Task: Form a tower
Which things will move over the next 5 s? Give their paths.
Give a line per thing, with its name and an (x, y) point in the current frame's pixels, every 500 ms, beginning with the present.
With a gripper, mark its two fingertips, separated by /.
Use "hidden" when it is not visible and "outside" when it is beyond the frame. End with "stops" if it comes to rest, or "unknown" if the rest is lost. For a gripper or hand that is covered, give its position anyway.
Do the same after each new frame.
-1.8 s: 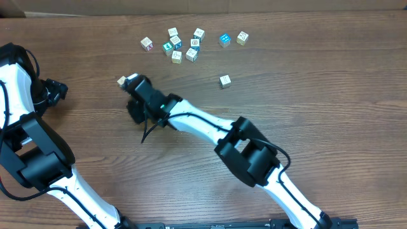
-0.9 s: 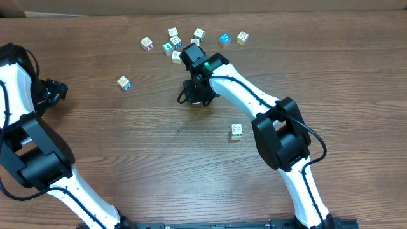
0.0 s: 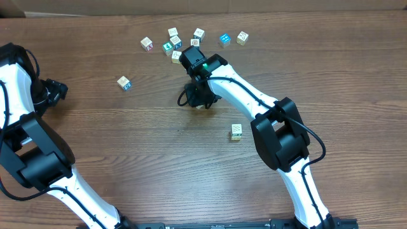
robot's right gripper: (194, 103)/(204, 101) (189, 105)/(206, 104) (196, 103)/(203, 101) (191, 103)/(214, 98) (189, 102)/(215, 97) (189, 102)/(215, 97) (189, 102)/(216, 97) (189, 102)/(216, 97) (189, 102)/(216, 97) (188, 101)/(215, 96) (192, 104)/(211, 100)

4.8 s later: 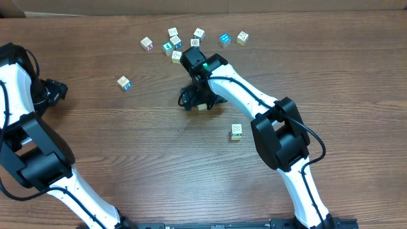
robot's right gripper: (190, 105)/(214, 100) (183, 97)/(208, 92) (190, 102)/(206, 98) (194, 105)/(209, 101) (197, 104)/(208, 101) stops

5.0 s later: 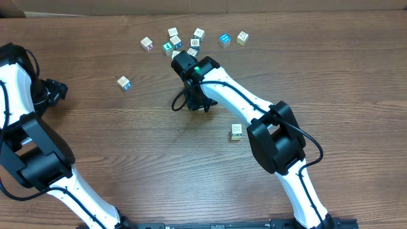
yellow-topped wooden block: (202, 104) (202, 104) (202, 104) (216, 101) (237, 96) (247, 96) hidden hidden hidden hidden hidden
robot's right gripper: (198, 104)/(207, 102) (199, 104)/(207, 102) (199, 104)/(206, 102) (202, 103)/(208, 102) (235, 88)/(242, 87) (248, 95)/(255, 95) (261, 95)/(269, 96) (253, 104)/(260, 104) (247, 105)/(253, 105) stops

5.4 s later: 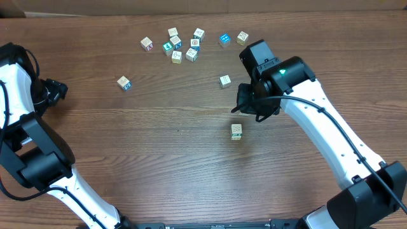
yellow-topped wooden block: (245, 109) hidden hidden hidden hidden (237, 125) stops
robot's right gripper: (244, 108)/(250, 109) (239, 120)/(245, 120) (236, 120)/(242, 121) (237, 124)/(243, 125) (237, 124)/(243, 124) (237, 124)/(243, 124) (237, 123)/(243, 123) (237, 123)/(243, 123) (237, 125)/(243, 125) stops

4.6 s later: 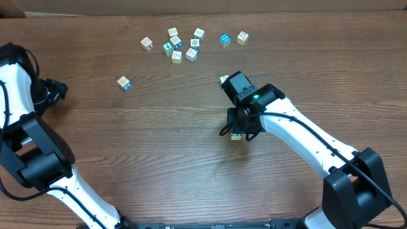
robot's right gripper: (237, 127)/(243, 127) (237, 128)/(243, 128) (233, 128)/(244, 128) (235, 127)/(241, 127) (234, 126)/(241, 126) (234, 127)/(241, 127) (226, 126)/(251, 126) (236, 76)/(269, 77) (239, 35)/(276, 36) (224, 48)/(256, 48) (221, 51)/(251, 51)

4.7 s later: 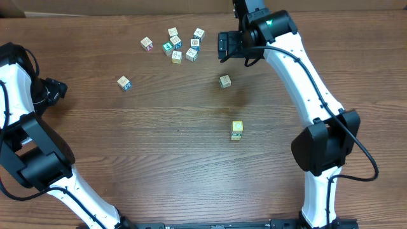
robot's right gripper: (222, 51)/(253, 51) (220, 48)/(250, 49) (220, 64)/(244, 63) (223, 76)/(235, 75) (218, 83)/(234, 82) (217, 80)/(237, 79) (220, 80)/(234, 79) (223, 81)/(233, 80) (221, 77)/(232, 76) (223, 80)/(233, 79) (224, 82)/(234, 80)

